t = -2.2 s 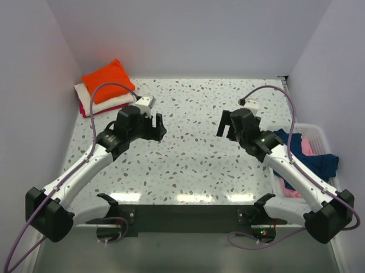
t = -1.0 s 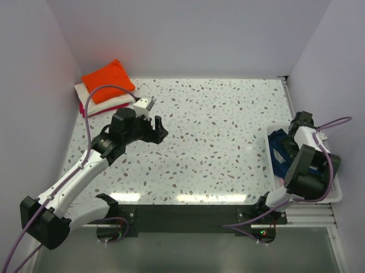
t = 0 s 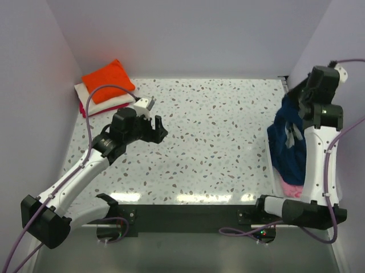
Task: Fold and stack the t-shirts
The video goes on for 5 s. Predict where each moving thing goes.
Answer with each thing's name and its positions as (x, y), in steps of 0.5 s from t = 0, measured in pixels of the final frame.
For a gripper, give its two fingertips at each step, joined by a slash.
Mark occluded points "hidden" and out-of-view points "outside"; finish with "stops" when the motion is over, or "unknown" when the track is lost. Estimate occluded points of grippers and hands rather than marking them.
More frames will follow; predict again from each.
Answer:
navy blue printed t-shirt: (292, 142) (215, 79) (175, 132) (175, 132) (175, 132) (172, 134) (167, 138) (167, 137) (170, 135) (167, 99) (177, 94)
robot's left gripper: (152, 127)/(167, 132) (140, 122)/(156, 124) (139, 141)/(153, 139) (145, 146)/(155, 142) (150, 136)/(156, 134) (142, 127)/(142, 127) (136, 139)/(139, 138) (134, 136)/(136, 136) (132, 135)/(133, 135) (121, 66)/(121, 66) (112, 65)/(113, 64)
robot's right gripper: (292, 91)/(293, 92) (221, 60)/(222, 60) (215, 142)/(229, 143) (221, 137)/(234, 139) (223, 140)/(235, 143) (224, 140)/(235, 144) (213, 134)/(223, 139) (217, 132)/(217, 132) (227, 114)/(227, 114) (230, 59)/(230, 59) (244, 75)/(244, 75)

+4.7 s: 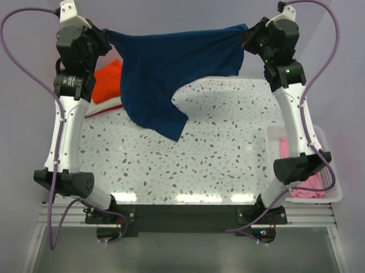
navy blue printed t-shirt: (165, 73) (187, 113) (186, 118) (184, 121) (184, 121) (184, 120) (185, 123) (186, 123) (186, 123) (185, 123) (182, 121)
robot's left gripper: (104, 32)/(105, 32) (128, 131)/(130, 130) (123, 154)/(132, 148) (122, 157)/(130, 151) (122, 157)/(130, 151) (122, 158)/(130, 152) (123, 158)/(130, 153) (123, 158)/(131, 152) (118, 157)/(127, 149) (108, 146)/(118, 138) (111, 149)/(121, 142)
robot's right gripper: (242, 34)/(242, 34) (234, 137)/(241, 141) (232, 145)/(242, 151) (230, 135)/(238, 140) (229, 139)/(233, 142) (233, 138)/(233, 138) (236, 163)/(240, 166) (232, 161)/(239, 165) (230, 159)/(234, 161) (231, 159)/(231, 159) (230, 158)/(231, 158)

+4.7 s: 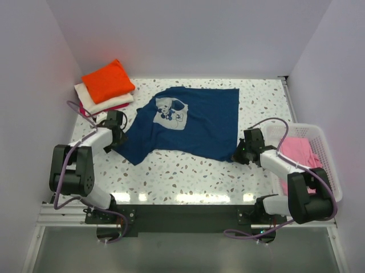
navy blue printed t-shirt: (185, 123) (180, 120) (174, 116) (170, 116) (168, 129) (158, 92) (149, 59) (176, 107) (180, 119) (182, 122) (180, 124)
robot's left gripper: (109, 149)/(120, 142) (117, 144)/(119, 142) (115, 133)/(115, 133) (88, 100)/(88, 100) (79, 61)/(79, 61) (101, 11)/(101, 11) (81, 26)/(81, 26) (120, 134)/(120, 134) (120, 153)/(120, 153) (118, 151)/(118, 151) (115, 151)/(115, 151)
robot's right gripper: (231, 159)/(231, 159) (230, 157)/(230, 157) (234, 146)/(234, 146) (254, 107)/(254, 107) (264, 73)/(264, 73) (234, 35)/(234, 35) (239, 60)/(239, 60) (236, 140)/(236, 140) (243, 155)/(243, 155) (247, 158)/(247, 158) (241, 160)/(246, 163)

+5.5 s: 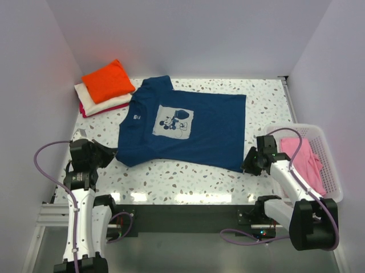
navy blue printed t-shirt: (180, 125) (180, 125) (180, 125) (180, 125) (180, 125) (180, 125) (180, 125) (180, 123) (181, 116) stops
robot's left gripper: (116, 150)/(116, 150) (117, 150)/(117, 150) (120, 151)/(120, 151) (121, 151)/(121, 151) (121, 151)/(121, 151) (121, 150)/(121, 150) (123, 148)/(123, 148) (129, 132)/(129, 132) (131, 112)/(131, 112) (132, 103)/(132, 103) (133, 100)/(133, 100)
robot's right gripper: (240, 167)/(244, 170) (239, 165)/(241, 166) (242, 168)/(242, 168) (244, 170)/(246, 171) (238, 166)/(243, 169) (238, 168)/(243, 171) (240, 169)/(240, 169) (240, 152)/(240, 152) (244, 141)/(244, 141) (244, 134)/(244, 134) (245, 130)/(245, 130)

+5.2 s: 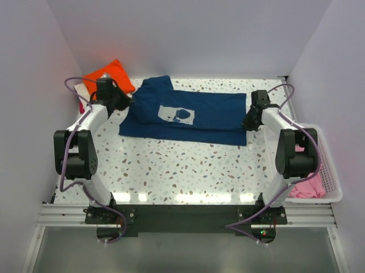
navy blue printed t-shirt: (181, 113) (181, 113) (181, 113) (181, 113) (181, 113) (181, 113) (181, 113) (181, 115) (180, 128) (179, 141) (179, 142)
robot's left gripper: (133, 101)/(133, 101) (135, 99)/(135, 99) (134, 97)/(140, 91) (121, 124)/(127, 118) (122, 139)/(127, 133) (123, 134)/(126, 131) (124, 132)/(124, 131) (120, 130)/(121, 129) (112, 145)/(113, 145) (107, 162)/(114, 152) (122, 155)/(129, 147)
robot's right gripper: (245, 129)/(245, 129) (243, 126)/(243, 126) (240, 121)/(249, 127) (230, 137)/(240, 142) (232, 140)/(242, 145) (235, 141)/(244, 146) (238, 140)/(244, 143) (243, 142)/(243, 142) (247, 154)/(247, 154) (243, 160)/(254, 168) (223, 145)/(236, 148)

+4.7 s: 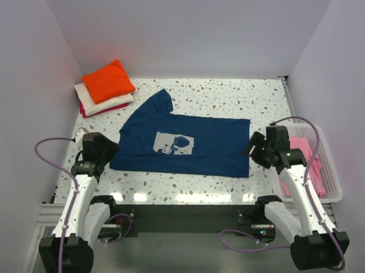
robot's left gripper: (109, 154)/(117, 145) (121, 152)/(130, 144) (103, 109)/(115, 100) (100, 109)/(113, 100) (103, 109)/(115, 101) (104, 111)/(116, 102) (106, 116)/(119, 108) (109, 122)/(121, 114) (112, 128)/(124, 120) (113, 131)/(125, 123) (114, 131)/(126, 124)
robot's right gripper: (242, 153)/(254, 160) (199, 143)/(210, 142) (140, 138)/(147, 133) (132, 151)/(139, 145) (135, 151)/(139, 148) (139, 147)/(139, 147) (148, 135)/(148, 135) (156, 131)/(156, 131) (161, 131)/(165, 130) (158, 130)/(163, 128) (154, 138)/(159, 135)

